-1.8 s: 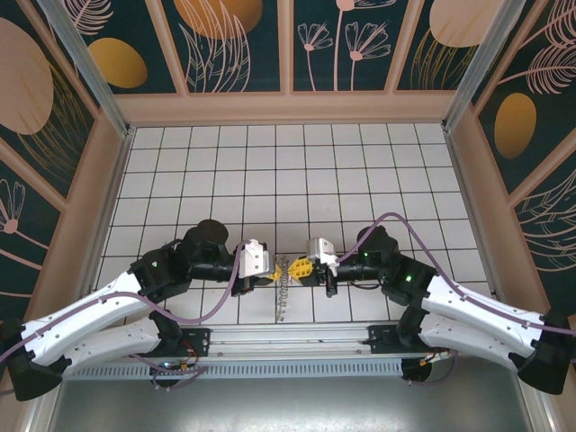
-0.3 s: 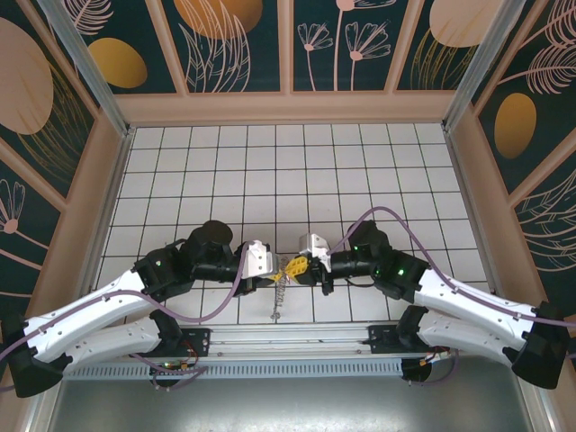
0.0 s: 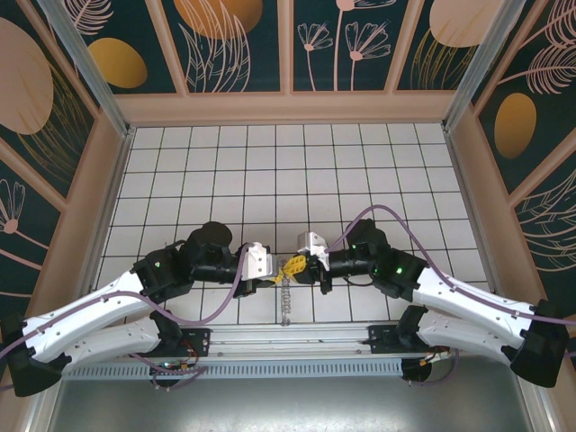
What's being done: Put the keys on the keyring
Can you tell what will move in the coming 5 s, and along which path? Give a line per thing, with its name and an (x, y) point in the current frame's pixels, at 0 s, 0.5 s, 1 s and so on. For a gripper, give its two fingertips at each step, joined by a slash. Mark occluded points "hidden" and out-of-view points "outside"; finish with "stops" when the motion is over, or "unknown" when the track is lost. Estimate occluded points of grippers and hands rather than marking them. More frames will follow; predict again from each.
metal ring plate with keyrings: (284, 291) (286, 286) (282, 287) (282, 286) (282, 285) (279, 285) (272, 288) stops
key with red tag: (285, 274) (289, 274) (290, 274) (292, 275) (295, 276) (297, 278) (288, 273) (285, 271) stops
robot's left gripper: (282, 275)/(282, 275) (283, 273)/(283, 273) (282, 271)/(282, 271) (282, 270)/(282, 270) (281, 268)/(281, 268) (275, 271)/(275, 271) (272, 271)/(272, 271) (270, 270)/(270, 270) stops
robot's right gripper: (285, 271)/(285, 271) (287, 270)/(287, 270) (288, 269)/(288, 269) (289, 269)/(289, 269) (293, 269)/(293, 269) (298, 273)/(298, 273) (291, 267)/(291, 267) (289, 268)/(289, 268) (284, 269)/(284, 269) stops

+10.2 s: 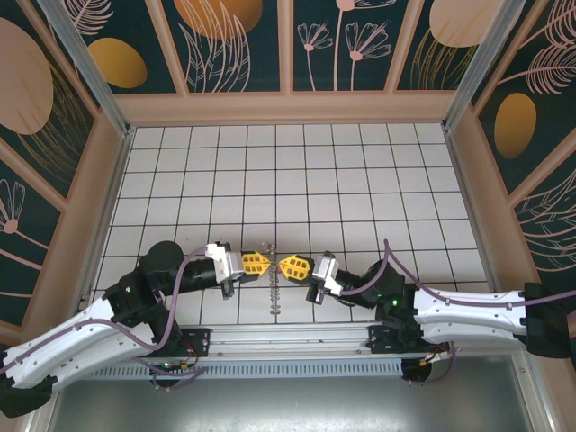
metal ring plate with keyrings: (274, 279) (274, 279) (274, 278) (274, 278) (274, 278) (274, 277) (272, 277) (272, 276) (280, 278) (280, 274) (278, 267)
key with red tag: (278, 267) (278, 267) (279, 267) (279, 267) (279, 267) (279, 267) (278, 267) (279, 267) (289, 264) (300, 261) (310, 258)
robot's left gripper: (270, 262)/(270, 263) (269, 262)/(269, 262) (269, 262)/(269, 262) (269, 262)/(269, 262) (269, 262)/(269, 262) (269, 262)/(269, 262) (269, 262)/(269, 262) (270, 261)/(270, 261) (277, 264)/(277, 264) (275, 258)/(275, 258) (270, 249)/(270, 249)
robot's right gripper: (281, 263)/(281, 263) (283, 263)/(283, 263) (281, 264)/(281, 264) (281, 263)/(281, 263) (281, 263)/(281, 263) (282, 263)/(282, 263) (281, 262)/(281, 262) (281, 261)/(281, 261) (290, 259)/(290, 259) (300, 252)/(300, 252) (311, 245)/(311, 245)

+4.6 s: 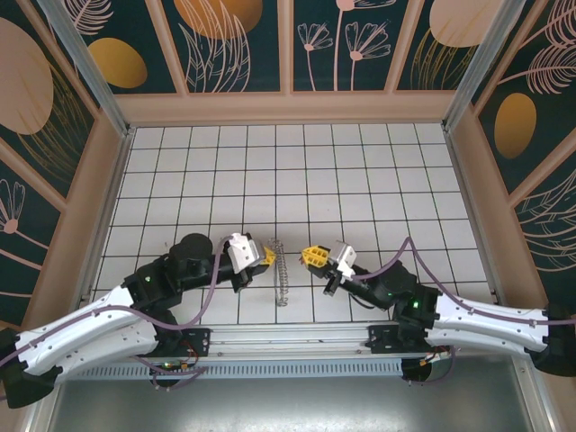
metal ring plate with keyrings: (280, 273) (278, 266) (276, 259) (282, 258) stops
key with red tag: (302, 260) (311, 257) (320, 254) (322, 253) (324, 249) (328, 251) (331, 254) (335, 257) (338, 255) hidden hidden
robot's left gripper: (274, 256)/(274, 256) (272, 248)/(272, 248) (268, 231)/(268, 231) (271, 230)/(271, 230) (266, 233)/(270, 236) (268, 239)/(286, 253) (280, 256)/(296, 271) (288, 265)/(302, 276) (297, 267)/(306, 273) (299, 275)/(306, 279) (296, 277)/(302, 281)
robot's right gripper: (304, 252)/(304, 252) (313, 246)/(313, 246) (321, 245)/(321, 245) (323, 244)/(323, 244) (326, 239)/(326, 239) (328, 236)/(328, 236) (329, 240)/(329, 240) (335, 246)/(335, 246) (340, 243)/(340, 243) (341, 245)/(341, 245) (342, 254)/(342, 254)

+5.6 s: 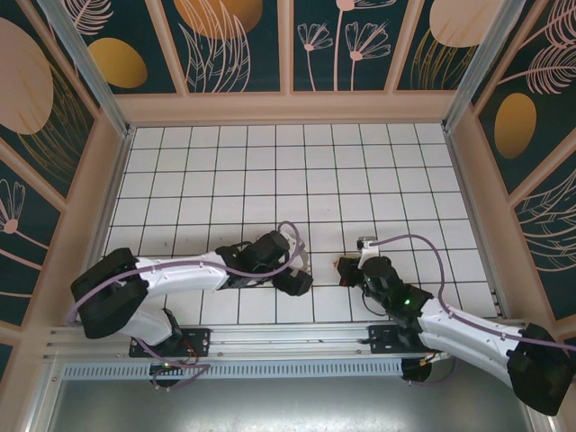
robot's left gripper: (284, 265)/(308, 281) (265, 240)/(291, 255) (265, 246)/(287, 261) (260, 239)/(280, 255) (260, 240)/(279, 257) (260, 241)/(278, 258) (259, 241)/(278, 258) (258, 243)/(277, 259) (258, 243)/(276, 260) (256, 242)/(275, 258) (253, 243)/(272, 258)
robot's right gripper: (340, 258)/(340, 258) (330, 257)/(337, 256) (313, 247)/(324, 240) (312, 267)/(318, 254) (314, 271)/(316, 259) (313, 270)/(315, 260) (311, 270)/(312, 261) (307, 272)/(308, 265) (305, 273)/(305, 269) (303, 276)/(303, 274) (302, 275)/(302, 275)

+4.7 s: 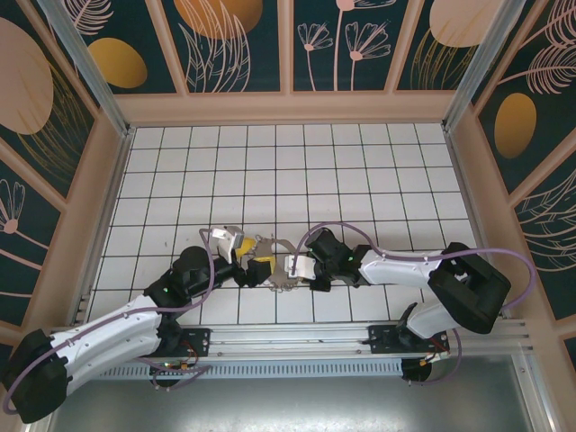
metal ring plate with keyrings: (276, 263) (276, 261) (274, 256) (289, 263) (282, 270) (287, 280) (286, 278) (284, 276) (283, 272) (280, 265) (267, 261)
robot's left gripper: (255, 242)/(274, 258) (252, 244)/(271, 258) (252, 242)/(264, 253) (257, 245)/(264, 260) (269, 248)/(272, 268) (285, 261)/(286, 270) (285, 264)/(285, 266) (285, 263)/(285, 266) (285, 262)/(285, 262) (277, 251)/(277, 251) (265, 252)/(265, 252)
robot's right gripper: (303, 276)/(303, 276) (300, 271)/(300, 271) (291, 260)/(291, 260) (288, 255)/(288, 255) (290, 262)/(290, 262) (292, 266)/(292, 266) (290, 265)/(290, 265) (289, 264)/(289, 264) (289, 266)/(289, 257) (302, 237)/(311, 222) (317, 241)/(332, 235)

